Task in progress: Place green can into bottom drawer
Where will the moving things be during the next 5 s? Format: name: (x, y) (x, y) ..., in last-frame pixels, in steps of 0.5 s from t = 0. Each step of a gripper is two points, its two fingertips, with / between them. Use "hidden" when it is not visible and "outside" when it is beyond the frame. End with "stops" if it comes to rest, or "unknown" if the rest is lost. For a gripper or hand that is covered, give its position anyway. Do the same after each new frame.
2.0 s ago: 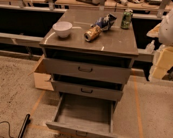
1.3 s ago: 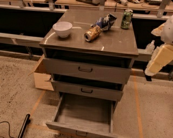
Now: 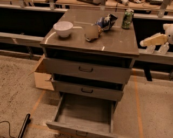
robot gripper: (141, 44)/(145, 40) (138, 39)/(142, 36) (135, 34)/(138, 31) (132, 30)/(135, 28) (126, 30)/(129, 27) (121, 28)/(125, 26) (117, 27)/(122, 25) (117, 25)/(124, 22) (116, 23)/(125, 20) (116, 21)/(124, 18) (118, 19)/(124, 16)

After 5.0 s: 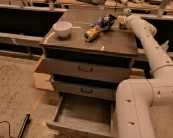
green can: (125, 19) (126, 19) (129, 18) (131, 18) (133, 20) (132, 23) (129, 25) (125, 29) (120, 32) (116, 36) (111, 42)
robot gripper: (118, 19)/(124, 16) (120, 18)/(126, 16) (122, 17)/(129, 15) (124, 16)/(131, 14) (126, 19)/(134, 16) (125, 23)/(133, 19) (123, 25)/(131, 20) (118, 28)/(127, 24) (114, 31)/(123, 27) (109, 36)/(118, 31) (104, 43)/(113, 37)

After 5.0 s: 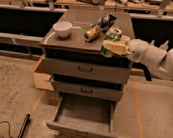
green can: (111, 42) (99, 63) (95, 70) (90, 80) (82, 92) (76, 101) (71, 109) (73, 109) (76, 109) (78, 109) (79, 109)
robot gripper: (104, 43)/(113, 37) (92, 65)/(101, 55) (88, 73)/(96, 62) (83, 83)/(92, 73) (75, 95)/(84, 85) (70, 106)/(77, 95) (66, 114)/(72, 103) (68, 114)/(74, 103) (72, 114)/(77, 102) (74, 115)/(78, 103) (75, 114)/(79, 103)

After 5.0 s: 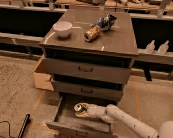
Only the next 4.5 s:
robot gripper: (75, 114)/(79, 103) (76, 113)/(80, 103) (76, 114)/(79, 104) (75, 113)/(79, 104) (74, 113)/(78, 104) (74, 113)/(78, 104) (73, 112)/(78, 104) (72, 115)/(78, 102) (73, 117)/(79, 102) (74, 118)/(79, 102)

